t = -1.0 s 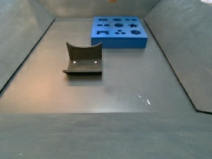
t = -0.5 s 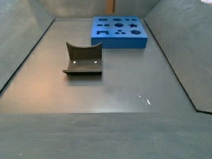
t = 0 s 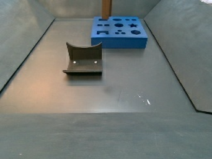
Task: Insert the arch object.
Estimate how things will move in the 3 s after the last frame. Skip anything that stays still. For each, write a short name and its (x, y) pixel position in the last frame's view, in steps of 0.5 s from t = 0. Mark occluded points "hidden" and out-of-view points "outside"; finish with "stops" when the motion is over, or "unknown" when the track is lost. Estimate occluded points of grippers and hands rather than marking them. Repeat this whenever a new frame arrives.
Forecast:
brown arch peg: (106, 9) (105, 10) (104, 11) (105, 14) (106, 16) (104, 17) (103, 17)

